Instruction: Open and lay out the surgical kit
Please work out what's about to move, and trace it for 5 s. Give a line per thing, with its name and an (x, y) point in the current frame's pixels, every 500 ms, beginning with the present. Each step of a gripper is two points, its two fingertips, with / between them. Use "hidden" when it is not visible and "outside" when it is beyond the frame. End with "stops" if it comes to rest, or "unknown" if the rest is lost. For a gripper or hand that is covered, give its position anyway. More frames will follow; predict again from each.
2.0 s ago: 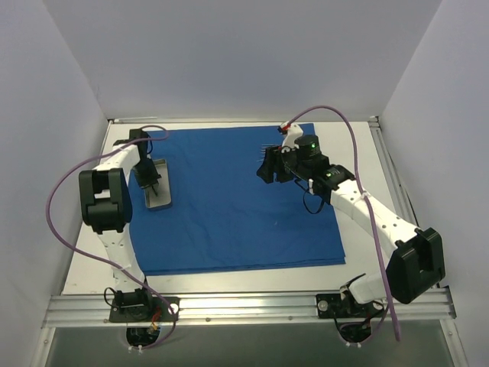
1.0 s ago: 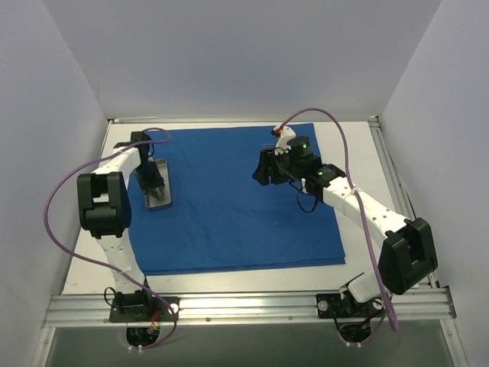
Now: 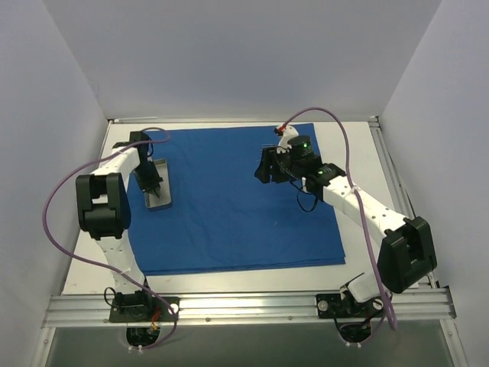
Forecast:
robot's left gripper: (159, 195)/(159, 195) (158, 189)/(158, 189) (157, 196)/(165, 193) (162, 195)/(163, 195) (162, 195)/(162, 195) (159, 192)/(166, 189) (156, 189)/(166, 185) (152, 186)/(160, 185) (154, 188)/(166, 186) (156, 183)/(156, 183) (155, 185)/(155, 185)
robot's right gripper: (255, 174)/(266, 172) (248, 175)/(259, 173) (247, 174)/(258, 172) (247, 174)/(257, 172) (244, 174)/(254, 172) (240, 175)/(250, 173) (246, 171)/(256, 168) (254, 163)/(264, 161) (260, 152)/(271, 151) (267, 148)/(277, 147) (268, 146)/(278, 146)

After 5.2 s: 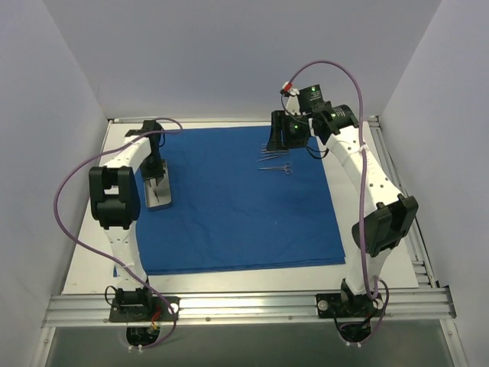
slim metal scalpel handle: (155, 187) (155, 187) (155, 187) (155, 187) (155, 187) (155, 187) (155, 187) (156, 186) (156, 182) (156, 179) (158, 176)
robot's left gripper: (151, 186)/(157, 185) (152, 195)/(158, 194) (156, 192)/(156, 192) (154, 187)/(154, 187) (151, 190)/(158, 187) (157, 198)/(162, 196) (157, 200)/(161, 198) (159, 199)/(159, 199) (159, 194)/(159, 194) stops
robot's right gripper: (267, 147)/(277, 146) (267, 147)/(277, 146) (267, 146)/(277, 146) (266, 145)/(276, 145) (266, 144)/(276, 144) (266, 143)/(276, 143) (266, 143)/(276, 142) (266, 143)/(276, 142) (266, 143)/(275, 143) (265, 144)/(274, 144) (244, 145)/(253, 145)

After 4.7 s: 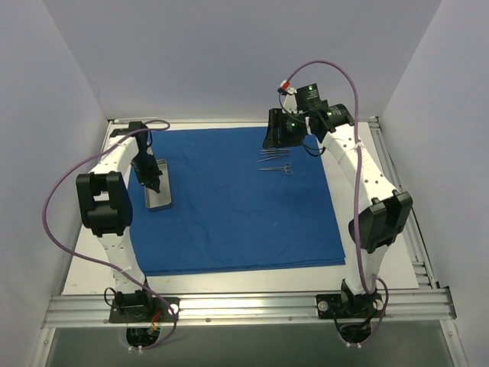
slim metal scalpel handle: (156, 179) (160, 174) (163, 168) (175, 164) (197, 164) (203, 164) (221, 173) (228, 186) (228, 189) (229, 186) (229, 182)
robot's left gripper: (159, 191)/(159, 191) (158, 194)/(158, 194) (157, 188)/(157, 188) (181, 179)/(181, 179) (200, 179)/(200, 179) (205, 179)/(205, 179) (198, 176)/(210, 171) (209, 170)/(213, 167) (218, 171)/(220, 170) (220, 172)/(220, 172) (220, 165)/(220, 165)
robot's right gripper: (263, 144)/(272, 144) (218, 156)/(226, 157) (198, 162)/(206, 165) (199, 160)/(207, 163) (198, 160)/(206, 163) (198, 163)/(200, 164) (212, 172)/(212, 172) (221, 189)/(221, 189) (222, 191)/(222, 191) (222, 190)/(222, 190) (225, 181)/(235, 176)

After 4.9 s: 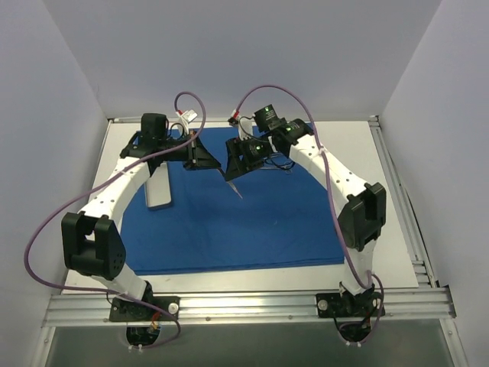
slim metal scalpel handle: (230, 182) (225, 183) (228, 184) (227, 184) (251, 184) hidden hidden hidden hidden (274, 186) (274, 186)
robot's left gripper: (221, 165)/(221, 165) (216, 166)/(216, 166) (216, 167)/(216, 167) (217, 165)/(217, 165) (189, 170)/(200, 160) (167, 180)/(182, 172) (171, 185)/(188, 179) (162, 190)/(179, 183) stops
robot's right gripper: (224, 180)/(234, 176) (225, 190)/(232, 186) (226, 182)/(227, 182) (221, 186)/(223, 185) (242, 186)/(243, 185) (278, 176)/(279, 175) (280, 182)/(280, 181) (279, 178)/(278, 176) (272, 182)/(272, 181) stops

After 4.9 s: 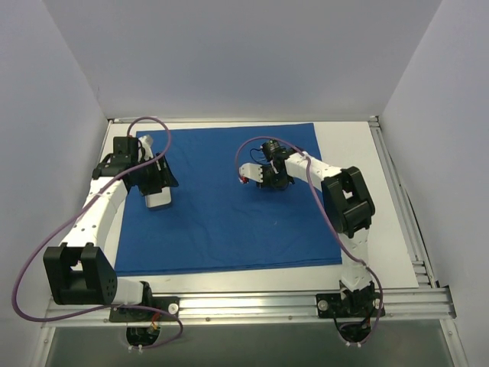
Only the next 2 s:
robot's right gripper: (274, 185)/(274, 183) (274, 185)/(274, 181) (275, 187)/(275, 175) (277, 193)/(282, 171) (264, 169)/(290, 162)

